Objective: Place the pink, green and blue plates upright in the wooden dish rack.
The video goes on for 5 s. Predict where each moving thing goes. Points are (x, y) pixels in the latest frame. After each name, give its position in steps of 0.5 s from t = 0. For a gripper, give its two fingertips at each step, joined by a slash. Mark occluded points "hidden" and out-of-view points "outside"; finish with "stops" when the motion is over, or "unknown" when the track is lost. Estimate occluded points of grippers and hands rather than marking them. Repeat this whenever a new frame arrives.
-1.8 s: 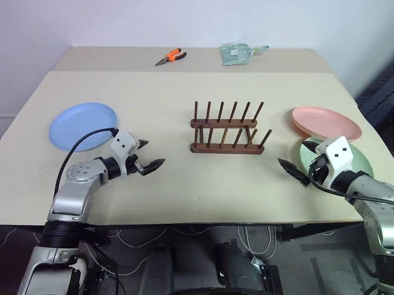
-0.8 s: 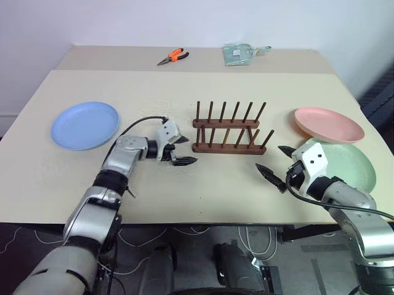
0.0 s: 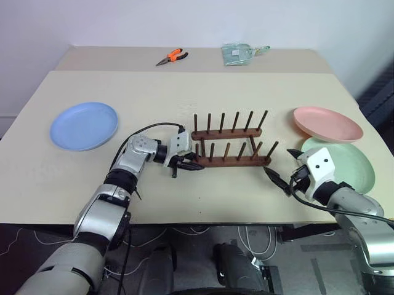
wooden dish rack: (231, 142) (230, 146) (230, 146) (230, 134) stops
pink plate: (327, 124) (327, 124) (327, 124) (327, 124) (327, 124) (327, 124) (327, 124) (327, 123) (311, 109) (285, 85) (276, 86)
left gripper: (198, 156)/(205, 168) (190, 159)/(191, 176) (199, 171)/(202, 177) (204, 158)/(206, 160) (209, 161)/(211, 164) (212, 164)/(213, 168) (212, 164)/(214, 168) (213, 163)/(215, 167) (209, 159)/(211, 162) (201, 154)/(204, 157) (198, 152)/(200, 155)
right gripper: (263, 167)/(286, 149) (278, 179)/(299, 165) (259, 177)/(264, 173) (255, 160)/(259, 158) (277, 171)/(292, 160) (295, 179)/(315, 166) (310, 159)/(327, 148) (330, 141)/(339, 133) (318, 128)/(322, 124) (282, 112)/(289, 108) (271, 109)/(278, 106)

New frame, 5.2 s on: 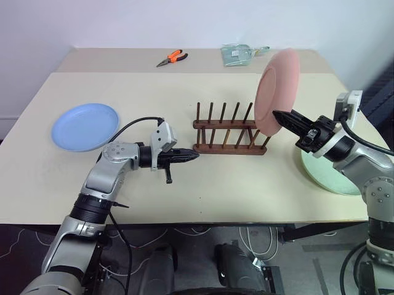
pink plate: (277, 92) (270, 113) stops
green plate: (338, 167) (338, 167) (343, 165) (341, 101) (298, 32) (243, 79) (240, 101) (239, 112) stops
blue plate: (84, 127) (84, 127) (84, 127) (84, 127) (84, 127) (84, 127) (84, 127) (84, 126) (84, 126) (84, 125) (122, 85)
left gripper: (198, 152)/(199, 155) (197, 152)/(199, 155) (202, 155)/(204, 158) (196, 152)/(198, 155) (182, 148)/(184, 150) (180, 150)/(181, 153) (180, 151)/(183, 155) (160, 147)/(163, 155) (109, 140)/(111, 149) (68, 137)/(70, 141) (92, 90)/(94, 94)
right gripper: (272, 112)/(279, 109) (278, 138)/(298, 119) (313, 169)/(323, 157) (323, 119)/(335, 115) (288, 46)/(305, 44) (240, 76)/(249, 76) (237, 86)/(249, 86) (226, 93)/(243, 84) (198, 122)/(213, 97) (177, 145)/(189, 108) (179, 138)/(191, 100)

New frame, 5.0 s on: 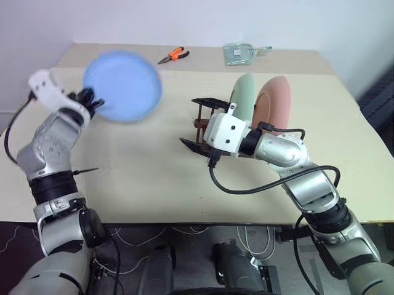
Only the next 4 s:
blue plate: (122, 85) (175, 83) (177, 80) (182, 66) (195, 79) (210, 93) (210, 101) (211, 108) (211, 111)
left gripper: (92, 90)/(94, 94) (142, 73)/(143, 77) (50, 31)/(70, 23) (51, 58)/(77, 58) (109, 97)/(129, 103) (158, 128)/(172, 141) (157, 128)/(171, 142) (156, 128)/(169, 142) (150, 129)/(163, 143)
right gripper: (179, 138)/(191, 100) (178, 113)/(174, 104) (175, 114)/(173, 107) (173, 93)/(177, 90) (186, 90)/(192, 89) (201, 89)/(209, 90) (230, 79)/(249, 69) (260, 69)/(290, 48) (292, 93)/(324, 71)

